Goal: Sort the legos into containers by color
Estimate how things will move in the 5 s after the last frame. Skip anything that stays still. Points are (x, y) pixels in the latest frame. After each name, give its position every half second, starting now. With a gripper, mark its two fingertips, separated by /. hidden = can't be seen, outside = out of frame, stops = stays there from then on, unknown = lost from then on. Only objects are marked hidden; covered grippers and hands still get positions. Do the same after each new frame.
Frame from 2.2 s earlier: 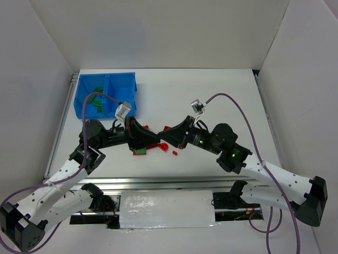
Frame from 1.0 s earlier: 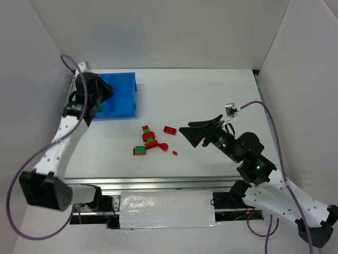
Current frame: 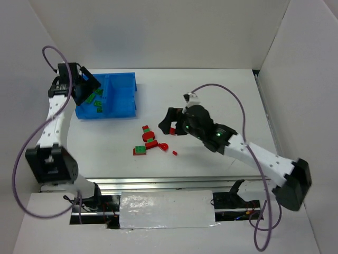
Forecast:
tiny red lego: (175, 153) (175, 153) hidden hidden hidden (118, 102) (116, 103) stops
robot's left gripper: (86, 98)/(99, 85) (103, 132)/(120, 127) (102, 134)/(119, 130) (91, 134)/(108, 127) (83, 136)/(100, 127) (84, 136)/(102, 127) (84, 135)/(102, 127) (86, 135)/(103, 127) (87, 135)/(105, 127) (88, 134)/(105, 127) (124, 133)/(136, 132)
robot's right gripper: (160, 125)/(176, 125) (168, 146)/(179, 143) (175, 153)/(175, 152) (156, 131)/(157, 131) (125, 100)/(128, 100) (118, 87)/(132, 84) (125, 91)/(140, 89) (165, 121)/(182, 122) (165, 125)/(181, 128) (166, 128)/(178, 131) (159, 118)/(171, 123)

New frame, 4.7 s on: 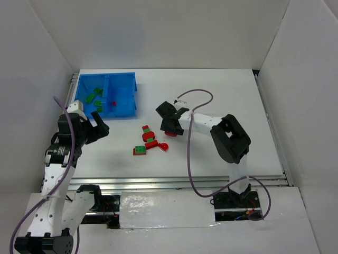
red rectangular lego: (171, 133) (161, 126) (148, 125) hidden (129, 97) (123, 97) (125, 93) stops
robot's left gripper: (91, 133)/(108, 127) (134, 132)/(144, 133) (145, 124)/(152, 128) (147, 122)/(150, 124) (134, 111)/(139, 111) (109, 83)/(117, 79) (107, 92)/(121, 83) (105, 121)/(122, 116) (104, 133)/(122, 130) (126, 137)/(138, 134) (147, 142)/(155, 138)
robot's right gripper: (166, 129)/(178, 132) (155, 117)/(167, 124) (147, 119)/(159, 126) (143, 118)/(156, 123) (154, 114)/(169, 122) (177, 114)/(191, 122) (166, 121)/(184, 125) (159, 148)/(171, 142) (160, 146)/(166, 143) (155, 146)/(162, 140) (149, 146)/(155, 139)

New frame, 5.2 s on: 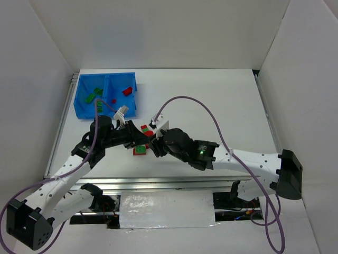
tiny red lego: (114, 101) hidden hidden (121, 89) stops
long red lego: (139, 152) (139, 152) (139, 152) (139, 152) (139, 152) (139, 152) hidden hidden hidden hidden (147, 132)
green square lego: (140, 150) (140, 150) (140, 150) (140, 150) (140, 150) (140, 150) hidden hidden hidden hidden (152, 130)
robot's left gripper: (150, 141)/(152, 140) (147, 136)/(150, 135) (121, 92)/(125, 90) (108, 89)/(121, 79) (107, 114)/(122, 105) (103, 136)/(119, 130) (93, 136)/(111, 129) (95, 136)/(113, 131) (96, 136)/(114, 131) (98, 136)/(115, 131) (108, 133)/(123, 132)
robot's right gripper: (149, 144)/(156, 138) (145, 143)/(160, 131) (160, 136)/(177, 126) (158, 140)/(175, 131) (147, 141)/(163, 135) (143, 145)/(158, 139) (134, 146)/(150, 143) (134, 153)/(146, 151) (135, 152)/(148, 151) (135, 150)/(145, 150) (143, 140)/(153, 141)

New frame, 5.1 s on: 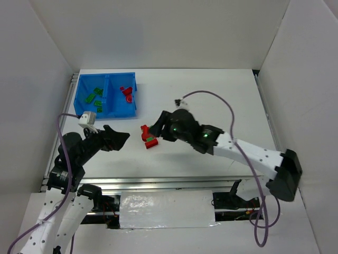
long red lego: (147, 132) (152, 130) (153, 132) (152, 132) (153, 130) hidden hidden (118, 97) stops
green square lego: (152, 130) (159, 128) (159, 130) (160, 130) (164, 126) (179, 120) (183, 120) (180, 122) (171, 126) (163, 132) (157, 122)
robot's left gripper: (115, 132)/(129, 133) (137, 122)/(145, 138) (150, 121)/(156, 142) (157, 125)/(162, 142) (157, 127)/(160, 135) (147, 111)/(153, 116) (112, 79)/(118, 77) (110, 91)/(125, 85) (159, 120)/(166, 137) (165, 124)/(169, 145) (164, 122)/(167, 131)
robot's right gripper: (149, 131)/(158, 134) (156, 127)/(162, 131) (156, 130)/(161, 133) (155, 131)/(160, 133) (156, 129)/(161, 132) (179, 115)/(185, 119) (181, 121)/(188, 124) (177, 123)/(184, 126) (167, 125)/(171, 128) (159, 135)/(161, 137) (157, 132)/(162, 135)

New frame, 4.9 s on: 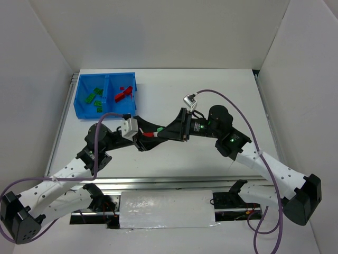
green square lego: (161, 132) (152, 110) hidden (97, 95) stops
robot's left gripper: (165, 128)/(167, 137) (105, 81)/(112, 78) (83, 96)/(95, 88) (77, 95)/(91, 82) (99, 122)/(115, 115) (98, 126)/(115, 121) (100, 126)/(116, 122) (107, 126)/(121, 122) (137, 133)/(146, 128) (139, 133)/(147, 129) (145, 130)/(148, 129)
robot's right gripper: (158, 134)/(160, 136) (185, 117)/(194, 121) (182, 123)/(194, 127) (158, 133)/(174, 132) (146, 141)/(158, 136) (147, 141)/(156, 137) (148, 140)/(153, 137) (157, 143)/(162, 140) (153, 149)/(158, 144) (153, 148)/(157, 142) (153, 145)/(158, 140)

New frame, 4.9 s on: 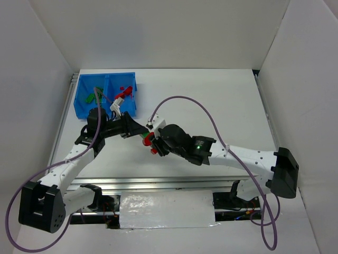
red and green lego stack: (149, 140) (149, 139) (150, 136) (151, 132) (151, 125) (152, 124) (152, 123) (152, 125) (152, 127) stops
robot's left gripper: (145, 131)/(148, 130) (145, 129)/(148, 128) (143, 127)/(147, 126) (143, 124)/(146, 123) (142, 115)/(144, 115) (143, 114)/(144, 114) (143, 114)/(144, 114) (144, 116)/(145, 116) stops
robot's right gripper: (153, 145)/(157, 140) (152, 145)/(158, 138) (151, 143)/(164, 132) (166, 132)/(178, 127) (165, 133)/(170, 133) (160, 130)/(163, 129) (148, 129)/(151, 127) (145, 127)/(148, 125) (144, 125)/(146, 123) (143, 124)/(145, 122) (146, 127)/(147, 125)

